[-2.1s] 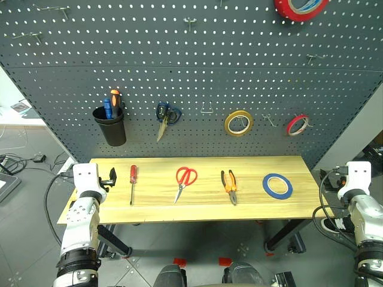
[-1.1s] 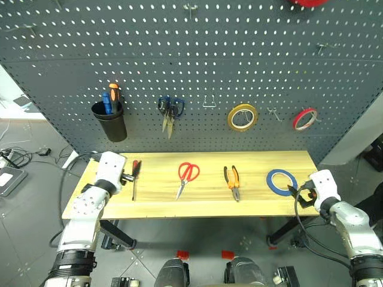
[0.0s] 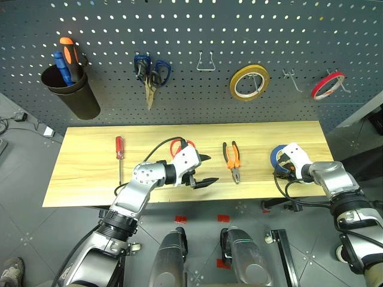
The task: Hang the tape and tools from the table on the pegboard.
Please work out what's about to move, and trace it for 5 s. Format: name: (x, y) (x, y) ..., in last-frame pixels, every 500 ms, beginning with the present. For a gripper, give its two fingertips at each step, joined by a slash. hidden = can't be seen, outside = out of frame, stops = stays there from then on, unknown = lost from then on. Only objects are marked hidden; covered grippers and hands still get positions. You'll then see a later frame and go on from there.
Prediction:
blue tape roll: (285, 159) (299, 146) (298, 118) (291, 101) (285, 87) (282, 87) (286, 87) (287, 87) stops
orange-handled pliers: (233, 161) (233, 160) (233, 160) (233, 160) (233, 160) (231, 159) (227, 144) (207, 68) (193, 21) (200, 20) (208, 30)
left gripper: (219, 179)/(211, 158) (226, 157)/(214, 138) (214, 155)/(202, 137) (197, 165)/(187, 146) (183, 173)/(175, 153) (183, 171)/(175, 152) (183, 163)/(173, 146) (181, 139)/(162, 126) (190, 117)/(168, 103) (197, 110)/(175, 98) (196, 110)/(174, 98)
right gripper: (276, 169)/(284, 163) (287, 163)/(291, 157) (267, 154)/(276, 149) (244, 159)/(257, 155) (225, 163)/(241, 161) (228, 167)/(237, 166) (226, 154)/(232, 152) (205, 88)/(211, 87) (194, 45)/(200, 43) (199, 43)/(205, 41) (206, 54)/(212, 51)

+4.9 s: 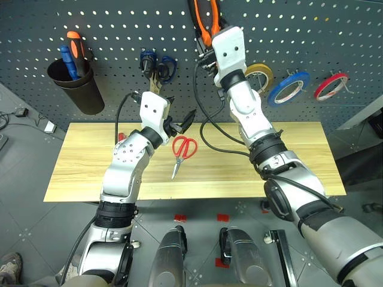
orange-handled pliers: (208, 27) (208, 41) (212, 49) (213, 50) stops
red-handled scissors: (183, 154) (183, 154) (183, 154) (183, 154) (184, 154) (184, 154) (184, 155) (173, 144) (161, 114) (158, 100) (156, 93)
left gripper: (196, 109)/(174, 97) (193, 112)/(171, 100) (191, 122)/(168, 118) (181, 171)/(163, 164) (186, 171)/(169, 164) (185, 167)/(172, 163) (180, 165)/(175, 164) (170, 155)/(166, 154) (160, 130)/(156, 129) (157, 117)/(152, 116) (155, 117)/(147, 117)
right gripper: (206, 51)/(212, 49) (206, 63)/(212, 61) (204, 83)/(227, 76) (196, 169)/(212, 150) (190, 175)/(205, 157) (199, 181)/(212, 162) (208, 172)/(220, 148) (208, 158)/(221, 127) (209, 142)/(224, 108) (207, 125)/(225, 90) (201, 119)/(221, 84)

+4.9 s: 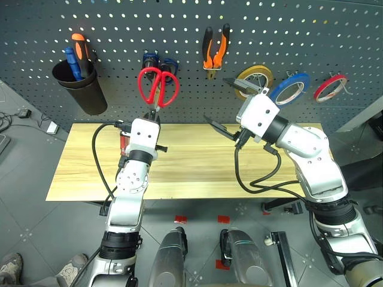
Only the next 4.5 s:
blue tape roll: (290, 90) (287, 90) (289, 86) (294, 80) (295, 78) (290, 87) (286, 94) (284, 97) (283, 99) (281, 98)
orange-handled pliers: (214, 52) (212, 52) (210, 46) (210, 38) (209, 36) (212, 46) (215, 55) (215, 60) (214, 62) (213, 62)
red-handled scissors: (157, 96) (153, 85) (149, 78) (145, 74) (143, 72) (151, 78) (157, 84) stops
red-handled screwdriver: (124, 153) (122, 154) (119, 152) (116, 149) (115, 155) (113, 114) (62, 42) (39, 21) (52, 34) (62, 53)
left gripper: (156, 111)/(151, 110) (151, 145)/(128, 144) (131, 154)/(109, 153) (123, 149)/(106, 149) (120, 154)/(112, 153) (120, 116)/(114, 113) (70, 37)/(63, 35) (47, 12)/(39, 11) (61, 33)/(50, 33) (71, 46)/(47, 43)
right gripper: (203, 116)/(223, 79) (193, 131)/(215, 106) (176, 146)/(196, 123) (167, 146)/(186, 123) (161, 149)/(178, 120) (159, 145)/(174, 113) (155, 132)/(172, 99) (143, 124)/(162, 90) (133, 126)/(152, 89) (130, 129)/(148, 90)

